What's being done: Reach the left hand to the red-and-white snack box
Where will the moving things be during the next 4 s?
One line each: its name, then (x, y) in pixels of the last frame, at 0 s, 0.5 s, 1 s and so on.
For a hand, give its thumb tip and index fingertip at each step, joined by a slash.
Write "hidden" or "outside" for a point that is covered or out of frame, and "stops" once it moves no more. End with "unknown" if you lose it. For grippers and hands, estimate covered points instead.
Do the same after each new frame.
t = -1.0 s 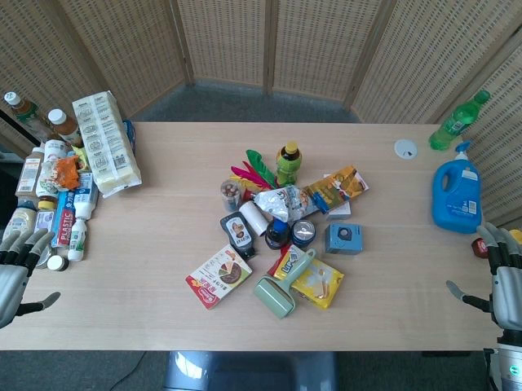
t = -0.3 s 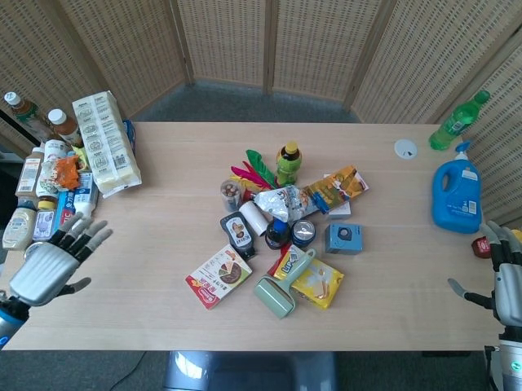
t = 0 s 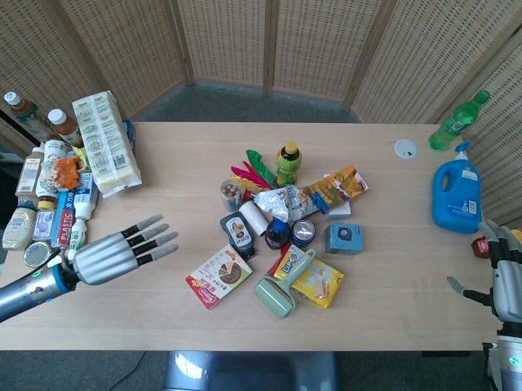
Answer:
red-and-white snack box: (219, 276) (219, 276) (219, 276) (219, 276) (220, 276) (220, 276) (222, 277) (223, 272) (223, 261)
left robot hand: (140, 262)/(178, 247) (194, 274)/(224, 278) (202, 279)/(229, 288) (208, 282)/(237, 296) (210, 282)/(234, 298) (207, 282)/(232, 299) (205, 286)/(230, 308) (206, 280)/(226, 305) (206, 265)/(223, 296)
right robot hand: (448, 277)/(480, 223) (454, 275)/(487, 222) (454, 275)/(488, 222) (458, 273)/(493, 222) (462, 274)/(498, 222) (459, 275)/(494, 222) (460, 275)/(497, 222) (458, 276)/(494, 223) (454, 277)/(489, 223)

